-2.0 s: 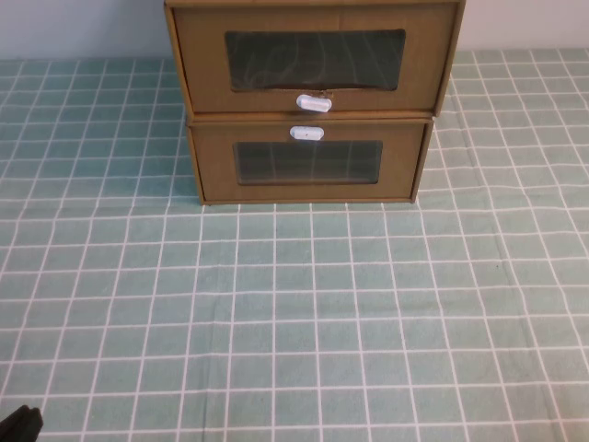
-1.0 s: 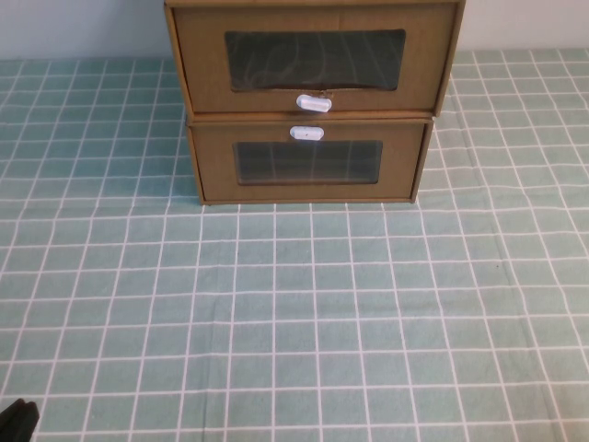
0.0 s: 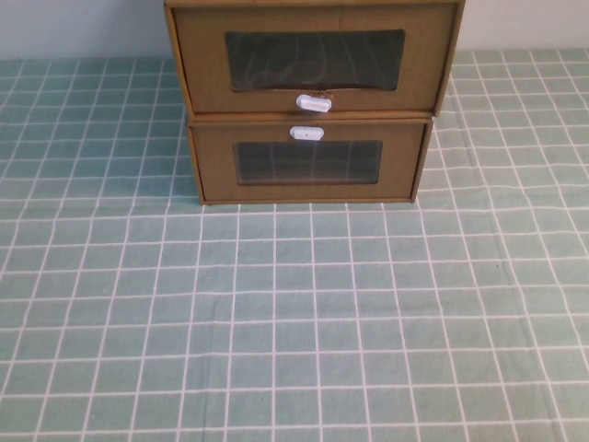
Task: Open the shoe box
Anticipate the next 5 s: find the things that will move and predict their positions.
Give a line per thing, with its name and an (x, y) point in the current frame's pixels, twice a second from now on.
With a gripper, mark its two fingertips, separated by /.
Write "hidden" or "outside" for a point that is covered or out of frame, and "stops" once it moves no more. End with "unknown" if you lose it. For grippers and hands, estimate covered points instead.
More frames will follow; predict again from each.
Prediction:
right gripper: outside outside outside outside outside (408, 165)/(411, 174) (438, 112)/(446, 117) (353, 105)/(374, 104) (326, 108)/(344, 108) (323, 103)/(341, 107) (321, 103)/(341, 106)

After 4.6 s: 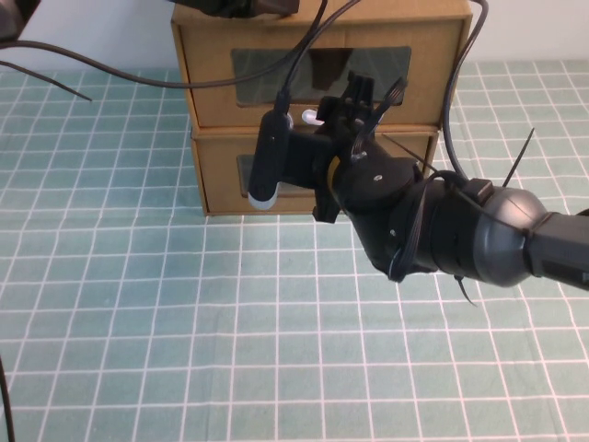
right gripper: (323, 102)/(341, 107) (320, 104)/(340, 105) (317, 105)/(339, 104) (306, 174)/(325, 171) (317, 130)/(335, 132) (316, 99)/(334, 100) (310, 97)/(328, 97) (316, 140)/(333, 141) (319, 148)/(335, 149) (316, 113)/(332, 115) (315, 101)/(331, 103)

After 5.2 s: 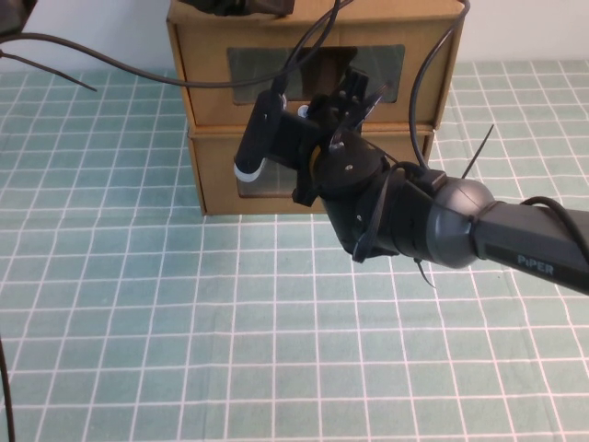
right gripper: (314, 100)/(330, 102) (312, 101)/(328, 103) (307, 106)/(323, 108) (303, 115)/(318, 115) (297, 127)/(313, 125) (301, 117)/(317, 116) (307, 101)/(324, 102) (306, 98)/(324, 99) (301, 103)/(319, 104) (296, 109)/(314, 109) (297, 112)/(315, 112)

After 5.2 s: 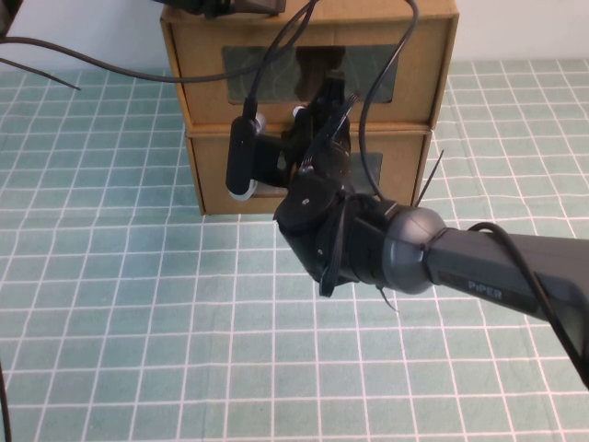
left gripper: (283, 11)/(284, 3) (279, 10)/(281, 2) (271, 7)/(273, 1) (270, 7)/(271, 1) (269, 9)/(271, 2) (268, 9)/(270, 2) (267, 7)/(269, 1) stops
right gripper: (299, 113)/(316, 113) (301, 119)/(317, 119) (278, 162)/(298, 158) (286, 120)/(308, 118) (287, 114)/(309, 110) (285, 112)/(308, 110) (289, 117)/(311, 111) (293, 122)/(313, 112) (296, 125)/(314, 113) (292, 120)/(309, 112) (287, 113)/(306, 111)

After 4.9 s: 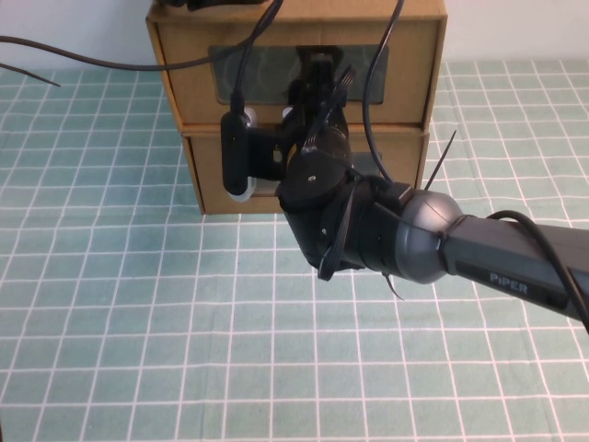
brown cardboard shoe box: (301, 103) (301, 103) (301, 103) (297, 103) (291, 104) (285, 104) (284, 104) (284, 104) (285, 112) (286, 114) (280, 119)
left gripper: (266, 3)/(268, 0) (266, 3)/(268, 0) (267, 4)/(269, 0) outside outside outside outside outside (258, 5)/(260, 0) stops
right gripper: (288, 114)/(306, 111) (285, 108)/(304, 109) (286, 112)/(304, 112) (284, 130)/(302, 131) (281, 153)/(300, 154) (278, 175)/(297, 177) (266, 163)/(285, 164) (262, 149)/(283, 150) (315, 68)/(330, 72) (343, 78)/(356, 64) (321, 116)/(336, 87)

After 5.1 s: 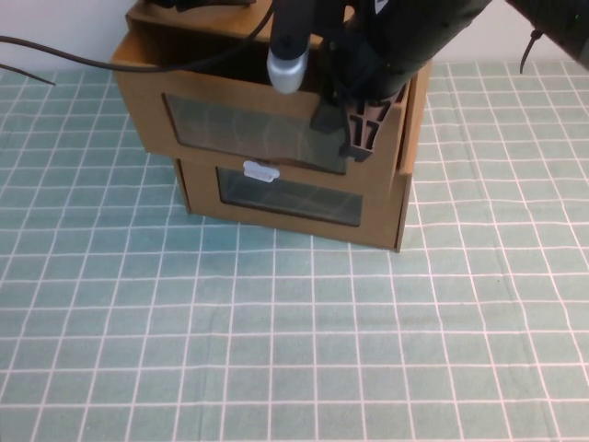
brown cardboard shoe box: (278, 120) (250, 130) (242, 134) (244, 137) stops
left gripper: (253, 3)/(255, 0) outside outside outside outside outside outside outside outside outside (0, 406)/(6, 407)
right gripper: (315, 123)/(330, 92) (284, 182)/(302, 143) (284, 202)/(295, 159) (300, 143)/(312, 111) (312, 29)/(331, 50) outside outside outside outside outside outside

